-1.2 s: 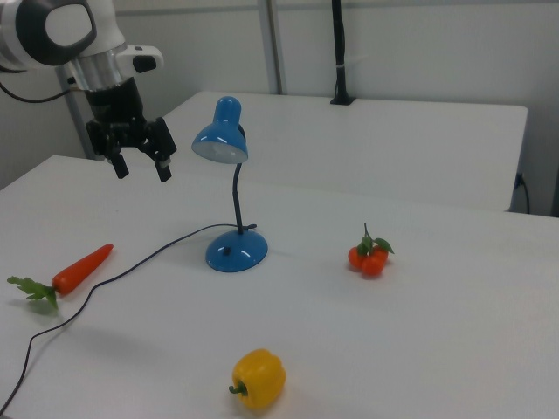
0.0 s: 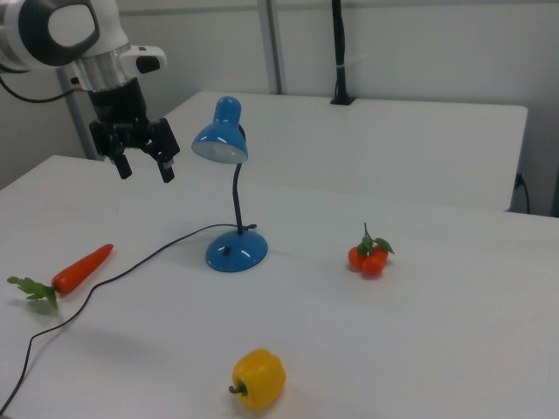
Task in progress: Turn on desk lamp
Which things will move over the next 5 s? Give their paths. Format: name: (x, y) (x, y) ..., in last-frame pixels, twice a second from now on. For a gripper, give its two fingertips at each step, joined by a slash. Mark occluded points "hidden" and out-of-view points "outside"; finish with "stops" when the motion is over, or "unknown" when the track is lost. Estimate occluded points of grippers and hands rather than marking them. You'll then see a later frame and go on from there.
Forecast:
black two-finger gripper: (127, 176)/(168, 180) (138, 182)/(160, 183) (150, 189)/(155, 189) (168, 211)/(173, 210) (187, 232)/(192, 231) (204, 249)/(208, 249) (212, 248)/(216, 247) (220, 247)/(224, 245) (225, 246)/(229, 245) stops

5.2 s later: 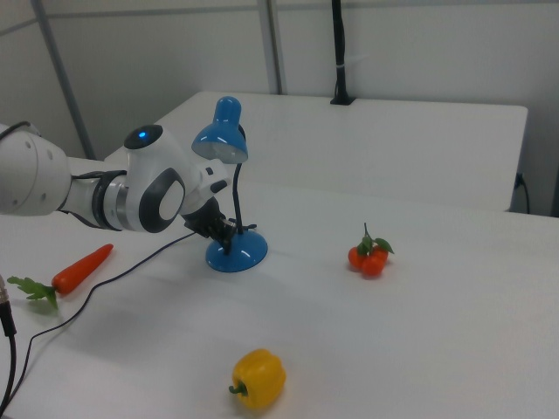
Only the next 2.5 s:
black two-finger gripper: (225, 249)/(229, 247) (225, 250)/(229, 248) (209, 249)/(213, 247) (193, 247)/(197, 245) (160, 204)/(167, 202) (143, 196)/(172, 197)

